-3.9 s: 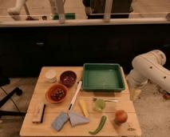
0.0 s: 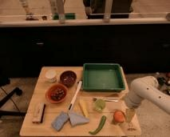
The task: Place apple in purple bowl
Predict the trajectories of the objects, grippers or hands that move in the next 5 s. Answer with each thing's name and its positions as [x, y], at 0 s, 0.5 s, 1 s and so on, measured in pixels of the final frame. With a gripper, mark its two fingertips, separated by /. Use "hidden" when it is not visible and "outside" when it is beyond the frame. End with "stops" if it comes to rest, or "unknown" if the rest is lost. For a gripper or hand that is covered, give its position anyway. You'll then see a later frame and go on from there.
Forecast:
robot's right gripper: [126, 120]/[120, 100] [124, 121]/[119, 102] [129, 120]/[124, 101] [130, 122]/[123, 101] [129, 125]/[117, 104] [130, 121]/[113, 105] [132, 121]/[111, 109] [131, 121]/[109, 114] [128, 120]/[107, 115] [127, 119]/[106, 114] [121, 118]/[111, 116]

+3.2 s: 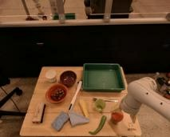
red apple: [117, 115] [117, 115] [117, 115] [118, 115] [118, 115] [118, 114] [118, 113] [115, 109] [111, 105] [108, 101] [104, 97]
robot's right gripper: [132, 122]/[111, 112] [130, 121]/[108, 115] [128, 120]/[106, 115] [125, 119]/[107, 115] [119, 118]/[114, 117] [118, 116]/[117, 116] [118, 114]/[117, 114] [115, 112]/[112, 111] [107, 108]/[106, 108] [101, 105]/[99, 105] [92, 101]/[90, 100]

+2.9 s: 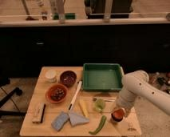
red apple: [119, 114] [115, 109] [112, 105] [108, 101] [105, 97] [102, 93] [98, 89] [95, 85] [91, 81] [88, 77] [84, 73]
robot's right gripper: [118, 115]/[117, 114] [116, 112]/[114, 112] [109, 109]/[107, 109] [102, 105]/[101, 105] [92, 101]/[91, 101] [89, 96]/[88, 96] [87, 90]/[86, 89] [87, 84]/[85, 84] [86, 80]/[85, 80] [85, 76]/[84, 76] [84, 75]/[83, 74]

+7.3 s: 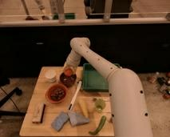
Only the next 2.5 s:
robot's right gripper: [68, 73]/[67, 73] [67, 74]/[66, 74] [66, 75]/[65, 74] [66, 75]/[65, 74] [67, 74]/[66, 74] [69, 75]/[63, 74]

